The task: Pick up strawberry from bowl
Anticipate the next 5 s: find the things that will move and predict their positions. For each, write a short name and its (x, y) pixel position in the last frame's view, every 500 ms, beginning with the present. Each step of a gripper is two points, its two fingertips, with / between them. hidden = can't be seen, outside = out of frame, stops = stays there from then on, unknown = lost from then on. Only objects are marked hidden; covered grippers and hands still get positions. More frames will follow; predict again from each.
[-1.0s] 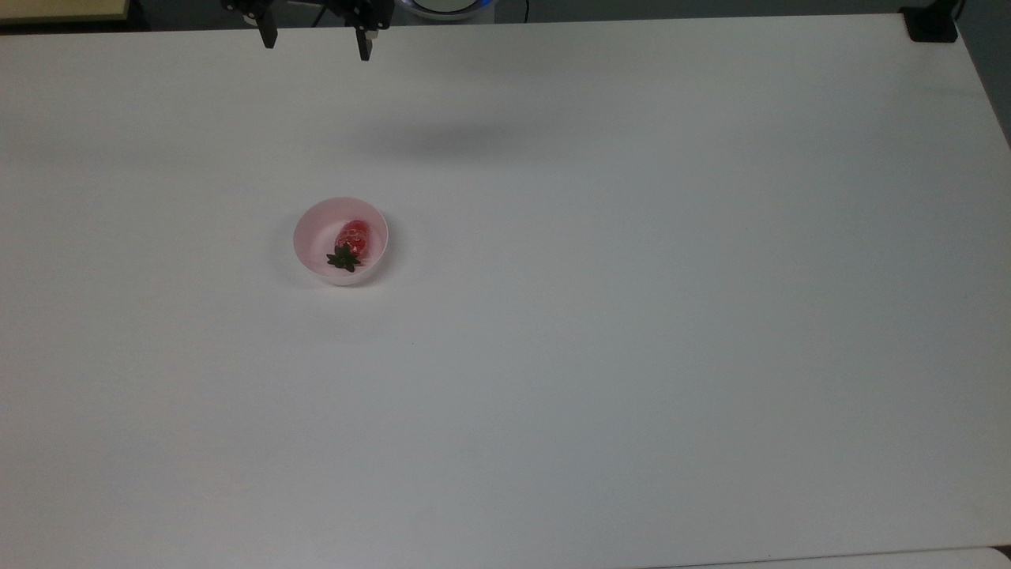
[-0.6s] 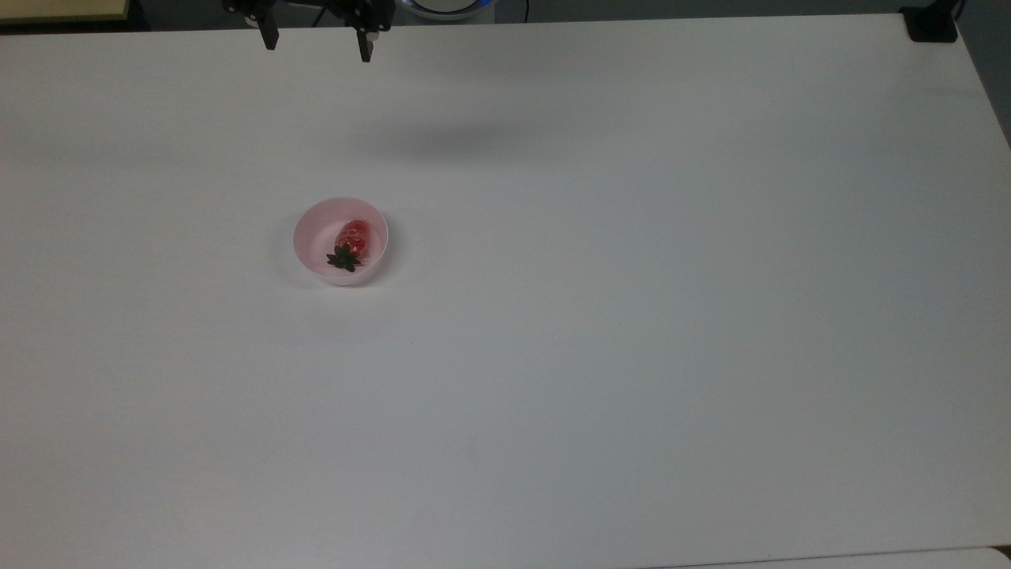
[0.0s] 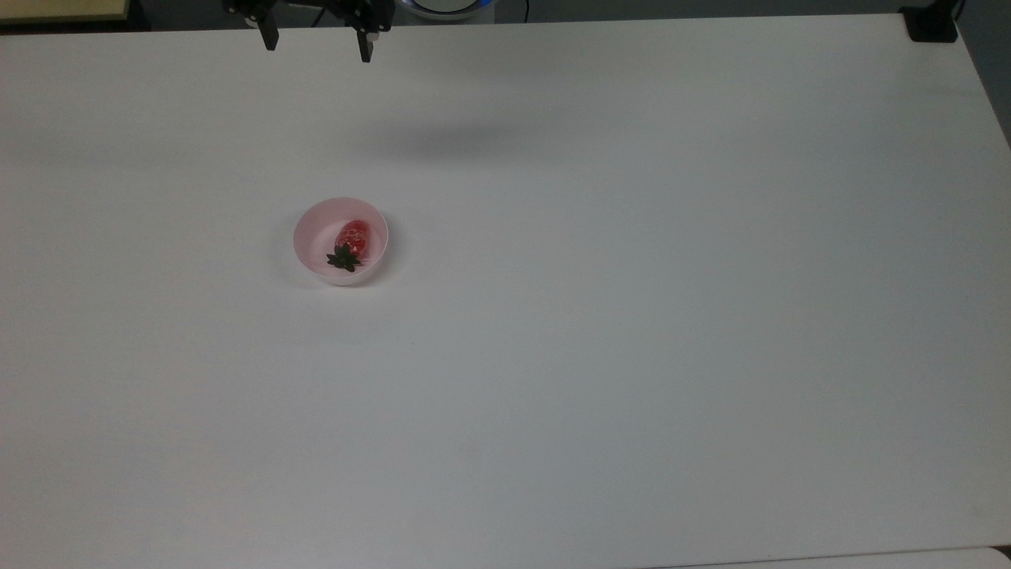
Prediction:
red strawberry with green leaves: (349, 245) (349, 245) (349, 245) (349, 245) (346, 245) (339, 245) (276, 240) (177, 247) (177, 306) stops
gripper: (277, 45)/(362, 55) (264, 81)/(348, 81) (287, 178)/(361, 183) (309, 230)/(353, 235) (323, 251)/(366, 256) (330, 254)/(357, 257) (262, 246)/(290, 252) (151, 253)/(180, 260) (162, 312)/(195, 319) (107, 252)/(182, 273) (161, 47)/(243, 71)

